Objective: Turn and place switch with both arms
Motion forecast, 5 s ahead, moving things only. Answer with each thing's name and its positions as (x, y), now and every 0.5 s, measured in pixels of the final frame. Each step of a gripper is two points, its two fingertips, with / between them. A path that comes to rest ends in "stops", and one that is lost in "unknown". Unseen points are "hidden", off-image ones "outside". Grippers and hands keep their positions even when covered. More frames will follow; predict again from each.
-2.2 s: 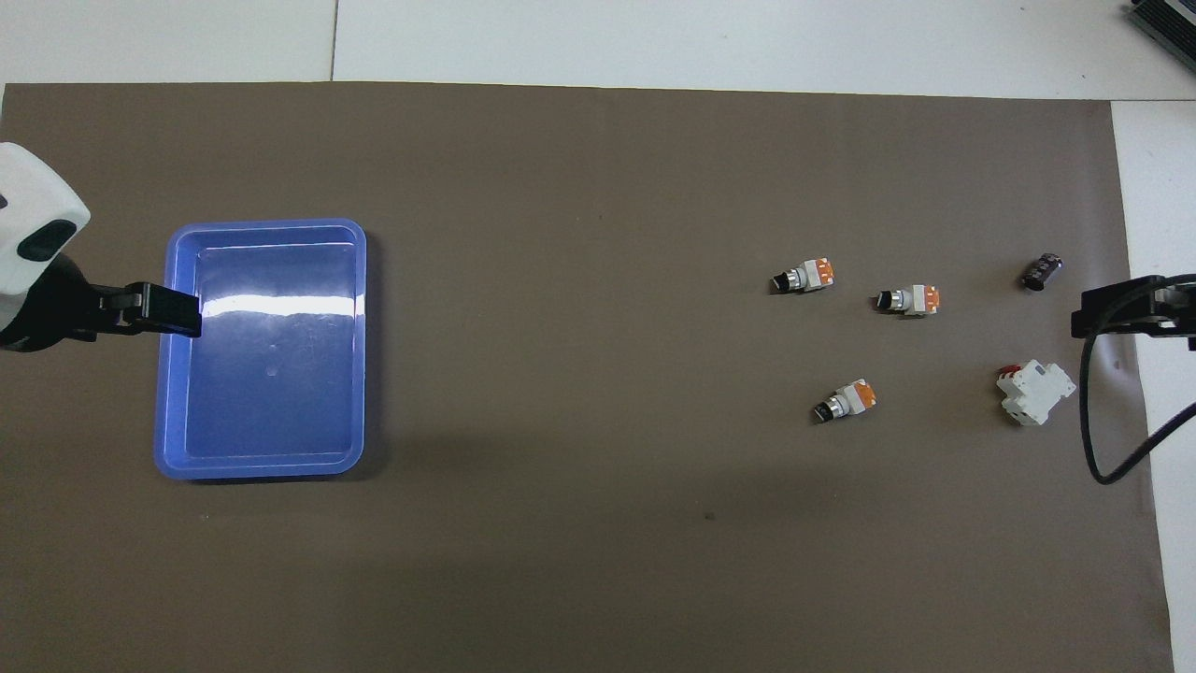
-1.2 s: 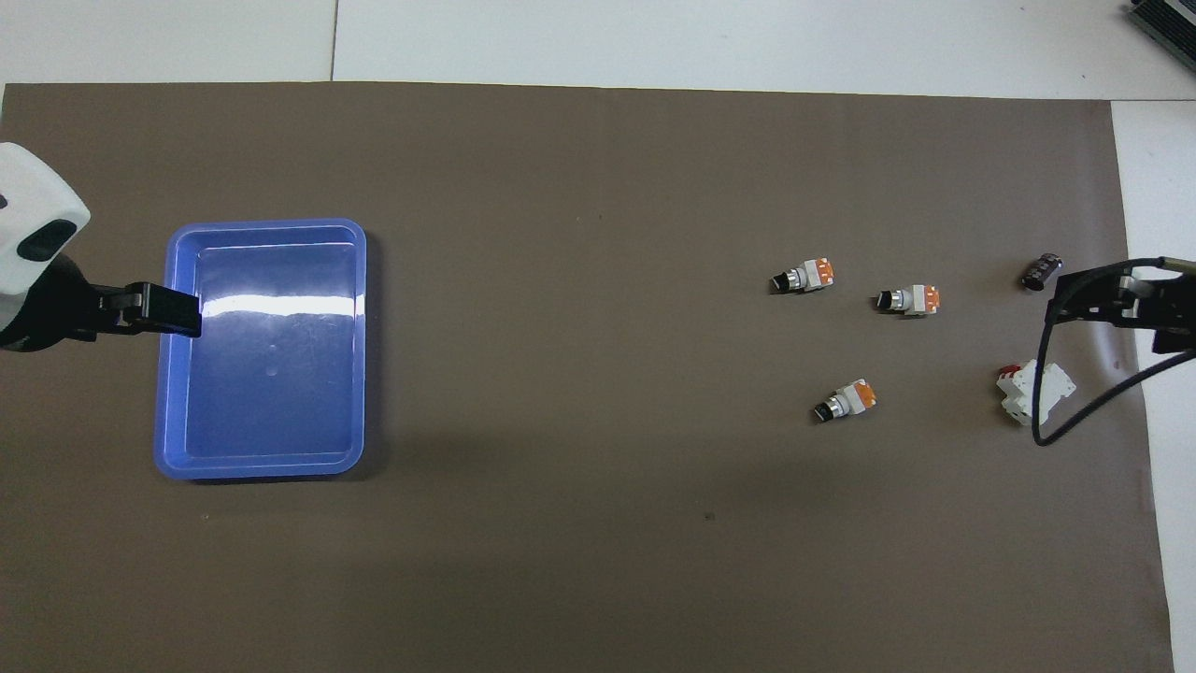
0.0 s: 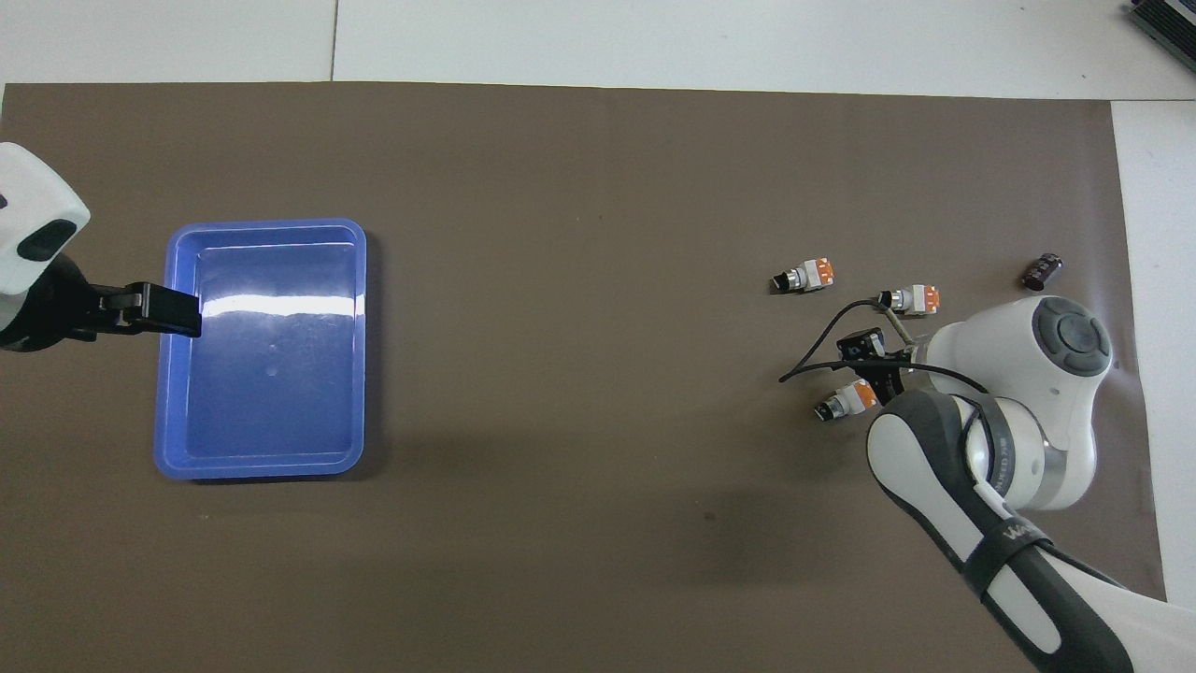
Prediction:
white and orange switch with black knob: (847, 400) (846, 400) (833, 398) (785, 352) (658, 325) (569, 323) stops
robot's left gripper: (190, 324)/(91, 329) (190, 324)/(91, 329) (194, 325)/(95, 329) (230, 329)/(137, 335) (354, 334)/(283, 374) (478, 311)/(439, 362) (517, 306)/(484, 351) (527, 303)/(500, 340) (544, 301)/(522, 330) (541, 305)/(528, 322) (538, 312)/(532, 319)
robot's right gripper: (880, 421)/(847, 362) (881, 432)/(850, 376) (851, 408)/(840, 382) (784, 365)/(778, 333) (649, 339)/(648, 301) (556, 346)/(558, 307) stops

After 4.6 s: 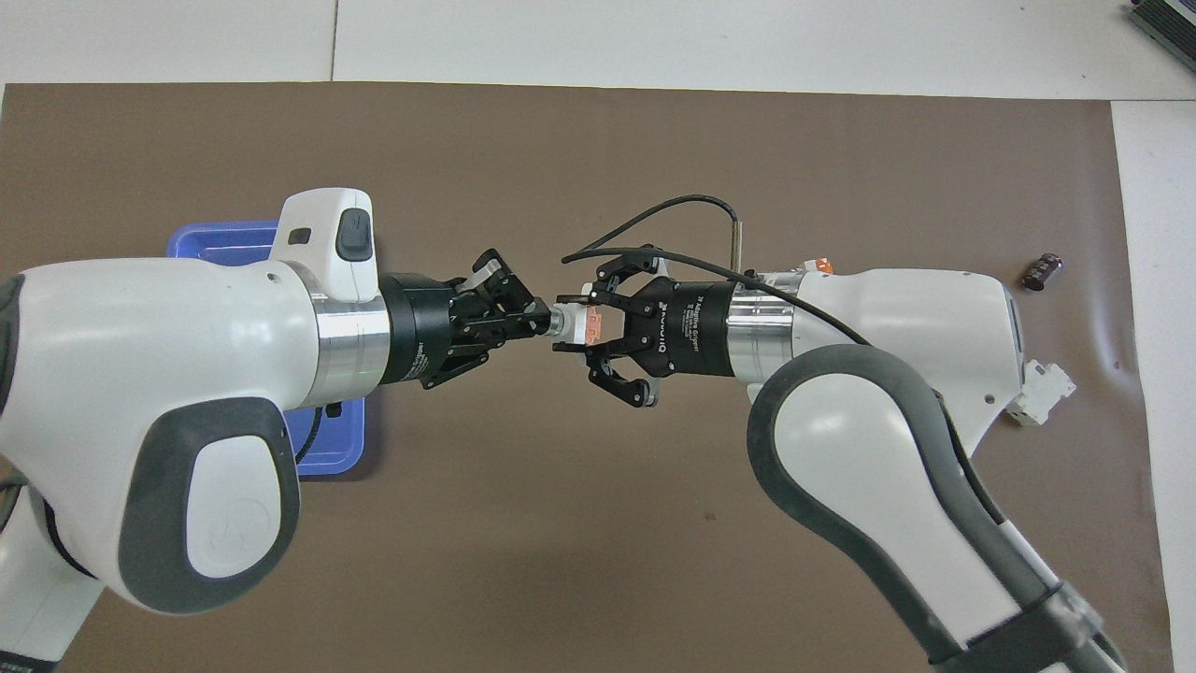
white and orange switch with black knob: (564, 322) (564, 323) (561, 333) (562, 330) (561, 329) (556, 329) (543, 328) (531, 327) (472, 313) (417, 312) (376, 341)
robot's left gripper: (541, 306)/(529, 322) (537, 312)/(532, 319) (533, 322)/(528, 330) (532, 321)/(530, 330) (530, 319)/(531, 329) (523, 322)/(528, 330) (508, 326)/(515, 330) (493, 322)/(500, 326) (402, 295)/(409, 299) (398, 307)/(404, 313) (348, 330)/(349, 339)
robot's right gripper: (560, 342)/(563, 303) (560, 342)/(563, 303) (557, 351)/(559, 312) (558, 350)/(561, 311) (558, 347)/(561, 308) (554, 347)/(557, 308) (543, 349)/(545, 310) (529, 345)/(531, 307) (601, 347)/(602, 260) (800, 315)/(759, 243) (1045, 320)/(959, 281)

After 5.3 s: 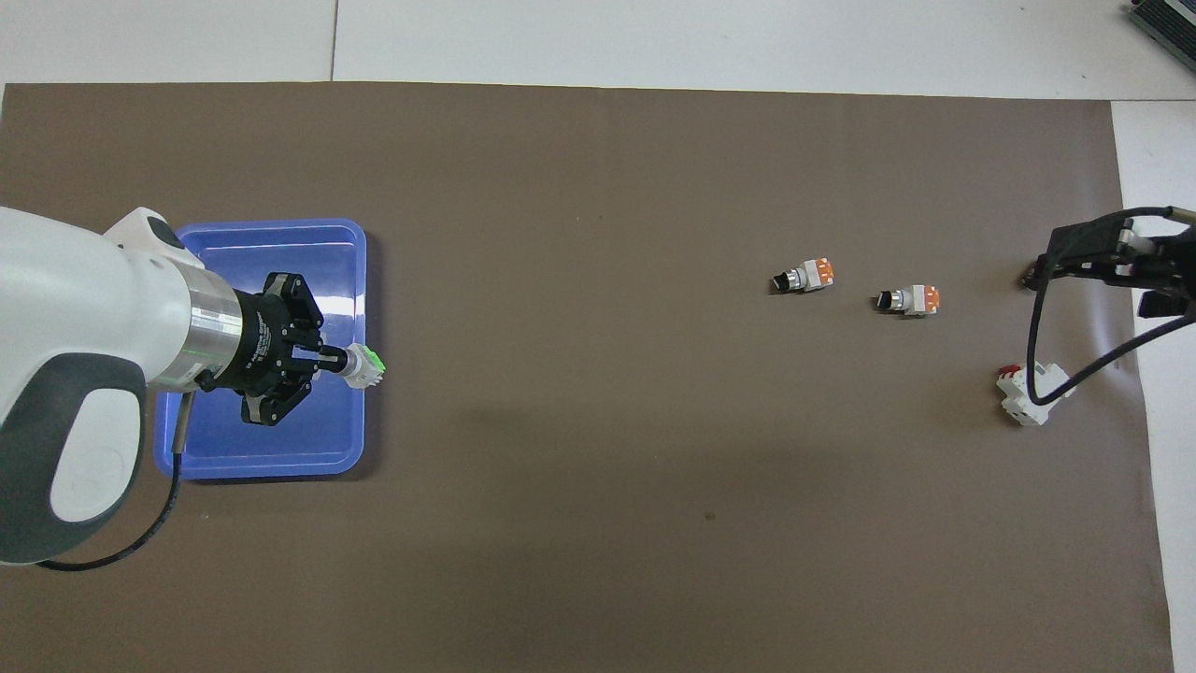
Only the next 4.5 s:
white and orange switch with black knob: (355, 365) (296, 387) (248, 393) (208, 406) (195, 409) (216, 413) (240, 417) stops
robot's left gripper: (331, 352)/(330, 361) (277, 374)/(270, 381) (213, 378)/(205, 381) (187, 399)/(179, 399) (171, 403)/(164, 402) (179, 398)/(163, 393) (179, 369)/(145, 356) (125, 370)/(65, 354) (64, 375)/outside (97, 360)/outside
robot's right gripper: (1148, 305)/(1044, 269) (1189, 329)/(1077, 303) stops

